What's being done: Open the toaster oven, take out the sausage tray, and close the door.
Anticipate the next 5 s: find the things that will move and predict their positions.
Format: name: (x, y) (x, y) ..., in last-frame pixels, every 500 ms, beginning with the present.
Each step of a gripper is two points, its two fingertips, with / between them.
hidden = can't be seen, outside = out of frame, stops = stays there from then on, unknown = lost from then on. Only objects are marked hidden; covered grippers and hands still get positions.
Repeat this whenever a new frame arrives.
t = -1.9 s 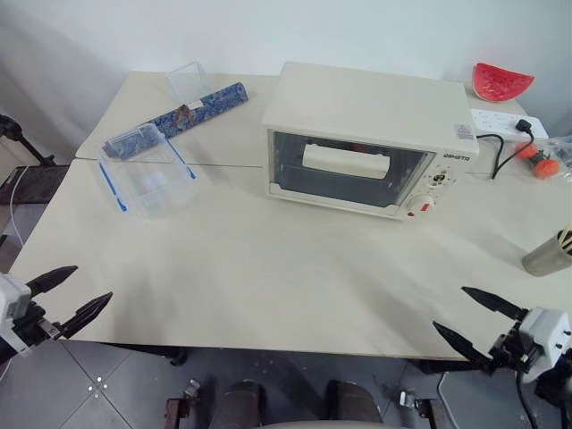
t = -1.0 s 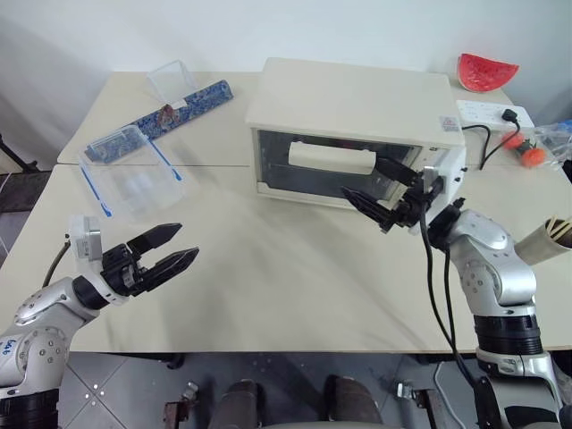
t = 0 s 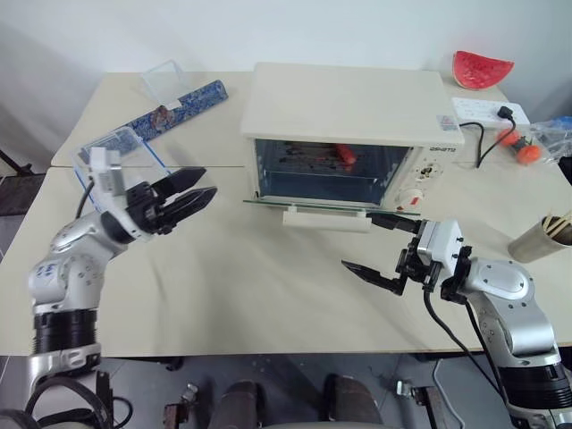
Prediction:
cream toaster oven: (349, 137) (351, 137) (360, 141) (362, 141) (358, 141) (360, 141) (359, 141) (358, 141) (358, 141) (356, 141) (352, 140)
glass oven door with white handle: (327, 205) (329, 201) (339, 182) (342, 177) (339, 175) (339, 184) (335, 198) (333, 211) (330, 233) (324, 242) (320, 243)
left gripper: (206, 169)/(217, 189) (273, 180)/(271, 186) (276, 221)/(275, 225) (264, 231)/(265, 234) (227, 209)/(233, 217) (231, 195)/(236, 204) (253, 183)/(254, 189) (274, 177)/(273, 184) (285, 213)/(285, 218) (275, 228)/(276, 233) (217, 229)/(233, 256)
right gripper: (362, 215)/(341, 261) (376, 223)/(352, 267) (448, 269)/(420, 307) (454, 260)/(424, 298) (400, 200)/(373, 235) (379, 193)/(352, 230) (372, 213)/(348, 256) (383, 234)/(358, 280) (454, 276)/(425, 315) (411, 198)/(378, 241) (342, 165)/(319, 206)

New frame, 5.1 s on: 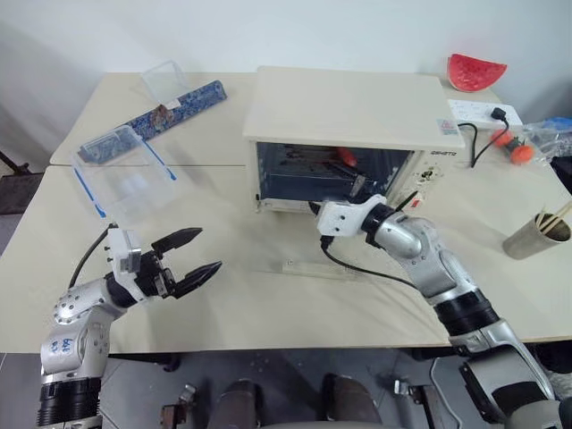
cream toaster oven: (351, 140) (343, 140) (341, 139) (340, 139) (338, 139) (349, 139) stops
metal baking tray: (324, 155) (318, 154) (318, 153) (315, 162) (311, 182) (324, 208) (333, 230) (320, 227) (319, 231) (275, 241) (220, 251)
red sausage: (343, 152) (336, 151) (337, 153) (333, 159) (330, 177) (341, 203) (346, 221) (333, 215) (333, 218) (283, 234) (224, 249)
left gripper: (203, 229)/(223, 262) (199, 224)/(221, 256) (205, 218)/(226, 250) (216, 203)/(236, 234) (225, 193)/(246, 223) (222, 213)/(238, 237) (253, 234)/(256, 237) (271, 229)/(267, 232) (276, 239)/(273, 243) (235, 253)/(233, 257) (185, 268)/(184, 273)
right gripper: (328, 162)/(308, 202) (324, 155)/(317, 168) (312, 167)/(312, 173) (308, 181)/(309, 185) (304, 205)/(306, 210) (316, 231)/(317, 237) (326, 253)/(328, 258) (317, 251)/(319, 256) (317, 258)/(320, 265) (344, 257)/(345, 264) (377, 254)/(376, 261)

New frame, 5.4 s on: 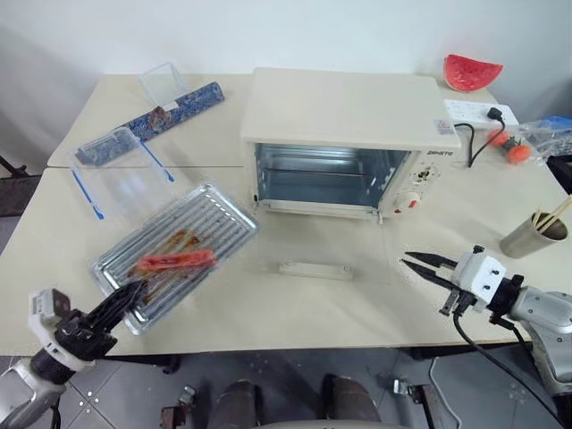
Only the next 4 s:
cream toaster oven: (348, 142) (349, 142) (349, 141) (351, 140) (349, 140) (368, 145) (373, 148) (351, 145) (343, 142)
glass oven door with white handle: (316, 244) (320, 226) (326, 195) (332, 177) (330, 177) (347, 181) (351, 182) (333, 181) (326, 179)
metal baking tray: (175, 258) (155, 253) (150, 250) (176, 256) (278, 265) (325, 266) (334, 267) (322, 267) (318, 267)
red sausage: (176, 260) (159, 255) (154, 252) (179, 256) (276, 265) (328, 263) (339, 265) (327, 262) (321, 263)
left gripper: (144, 280)/(144, 285) (131, 278)/(131, 284) (127, 275)/(127, 280) (147, 275)/(147, 281) (238, 268)/(236, 272) (284, 263)/(280, 266) (296, 263)/(290, 266) (265, 263)/(266, 271) (206, 265)/(214, 292)
right gripper: (404, 252)/(400, 259) (407, 240)/(406, 243) (407, 211)/(405, 215) (410, 195)/(409, 199) (428, 253)/(415, 286) (437, 280)/(418, 321) (437, 283)/(417, 325) (430, 280)/(412, 324) (423, 277)/(409, 324)

